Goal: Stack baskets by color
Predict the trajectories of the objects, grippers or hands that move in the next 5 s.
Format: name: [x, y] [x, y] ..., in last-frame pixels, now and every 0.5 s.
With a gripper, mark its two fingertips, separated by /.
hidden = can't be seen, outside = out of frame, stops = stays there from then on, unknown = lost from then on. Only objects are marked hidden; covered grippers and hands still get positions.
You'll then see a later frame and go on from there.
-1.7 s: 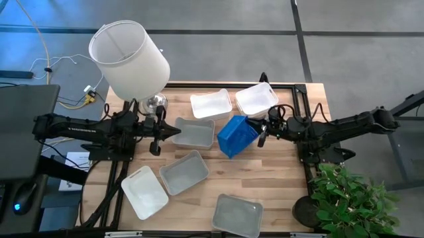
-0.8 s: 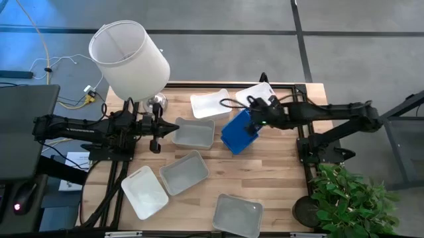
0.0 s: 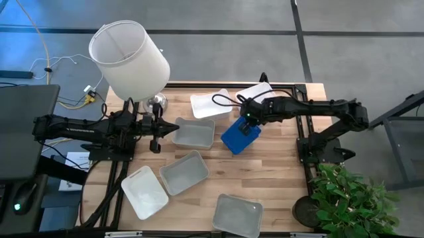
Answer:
robot's right gripper: [247, 119]/[247, 119] [247, 123]/[247, 123] [247, 123]/[248, 123] [246, 124]/[252, 119] [256, 127]/[264, 120] [241, 127]/[246, 119] [239, 122]/[243, 112] [239, 122]/[243, 112] [239, 122]/[243, 112] [240, 120]/[242, 116] [238, 129]/[238, 129]

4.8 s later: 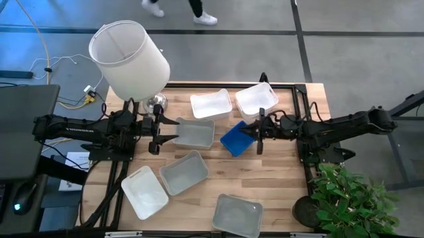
white basket: [145, 192] [145, 192] [145, 192] [145, 192] [145, 192] [145, 192] [145, 192] [142, 191] [140, 189] [153, 180] [178, 157]
robot's left gripper: [179, 124]/[179, 135] [179, 132]/[176, 144] [177, 151]/[173, 164] [162, 175]/[158, 187] [149, 166]/[148, 177] [144, 163]/[144, 173] [143, 161]/[144, 171] [144, 166]/[144, 166] [143, 166]/[143, 166] [152, 148]/[152, 148] [189, 125]/[189, 125]

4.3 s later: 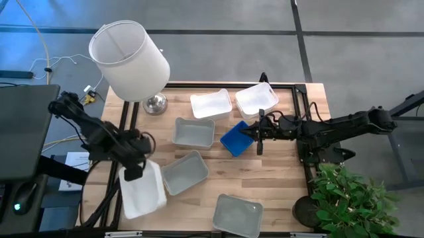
white basket: [142, 189] [168, 166] [193, 144] [215, 122] [222, 102] [216, 97] [213, 100] [211, 106] [208, 110] [207, 112] [207, 114]
white basket: [211, 105] [211, 105] [211, 105] [211, 105] [211, 105] [211, 105] [212, 106] [210, 108] [208, 112] [207, 114] [207, 115]
robot's left gripper: [145, 160]/[145, 160] [172, 124]/[172, 124] [191, 115]/[191, 115] [194, 103]/[194, 103] [201, 91]/[201, 91] [195, 84]/[195, 84] [193, 89]/[193, 89] [191, 96]/[191, 96] stops

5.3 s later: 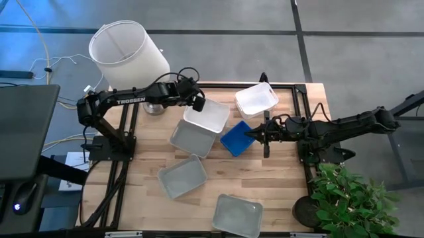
blue basket: [239, 139] [239, 139] [239, 139] [244, 143] [254, 152] [263, 159] [266, 161] stops
white basket: [207, 115] [207, 116] [207, 116] [213, 118] [230, 123] [241, 127] [244, 128] stops
white basket: [207, 116] [207, 117] [207, 117] [213, 120] [229, 125] [240, 128] [243, 130] stops
gray basket: [193, 138] [193, 139] [192, 140] [192, 140] [192, 140] [192, 141] [191, 143] [191, 143] [191, 143] [189, 146] [188, 147]
gray basket: [183, 177] [183, 177] [182, 178] [182, 178] [182, 178] [181, 180] [178, 183] stops
table lamp with white shade: [131, 66] [131, 66] [131, 66] [136, 72] [148, 87] [155, 94] [152, 89] [151, 91] [151, 93] [144, 106] [142, 108]
robot's left gripper: [191, 97]/[191, 97] [191, 100]/[191, 100] [190, 99]/[191, 100] [187, 94]/[193, 97] [198, 92]/[203, 98] [202, 98]/[204, 101] [201, 98]/[201, 98] [200, 97]/[200, 97] [201, 97]/[201, 97] [200, 98]/[200, 98] [198, 99]/[198, 99]
robot's right gripper: [244, 133]/[244, 133] [244, 133]/[244, 133] [244, 133]/[244, 133] [244, 133]/[244, 133] [244, 132]/[244, 132] [244, 131]/[244, 131] [244, 131]/[244, 131] [239, 124]/[239, 124] [220, 116]/[220, 116] [210, 118]/[210, 118] [211, 119]/[211, 119]

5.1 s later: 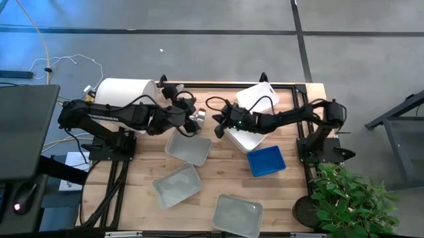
table lamp with white shade: [142, 108] [142, 108] [142, 108] [142, 108] [142, 108] [142, 108] [142, 108] [142, 108] [143, 101] [136, 75] [143, 67]
robot's left gripper: [195, 97]/[195, 98] [178, 86]/[183, 97] [164, 97]/[164, 110] [162, 105]/[158, 117] [159, 106]/[156, 118] [160, 105]/[158, 116] [158, 107]/[158, 111] [158, 106]/[157, 110] [160, 100]/[160, 105] [156, 81]/[154, 85] [163, 76]/[159, 80]
robot's right gripper: [213, 117]/[213, 117] [216, 114]/[216, 114] [216, 120]/[216, 120] [215, 124]/[215, 124] stops

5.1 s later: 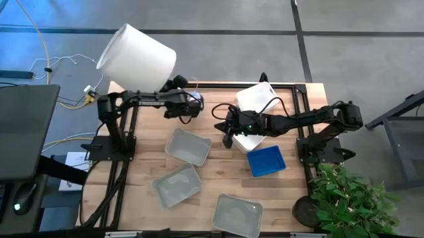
table lamp with white shade: [145, 67] [138, 67] [131, 66] [125, 66] [132, 64] [137, 65] [137, 68] [140, 68] [143, 69] [140, 72] [133, 77]
robot's left gripper: [164, 77]/[160, 80] [158, 73]/[154, 77] [152, 77]/[148, 80] [144, 77]/[140, 80] [154, 78]/[149, 81] [158, 80]/[154, 83] [155, 81]/[151, 84] [161, 83]/[156, 85] [162, 83]/[156, 86] [163, 84]/[156, 88] [157, 94]/[156, 94]
robot's right gripper: [214, 126]/[214, 126] [214, 128]/[214, 128] [214, 129]/[214, 129] [213, 129]/[213, 129] [213, 129]/[213, 129] [213, 129]/[213, 129] [205, 113]/[205, 113] [192, 115]/[192, 115] [191, 117]/[191, 117] stops

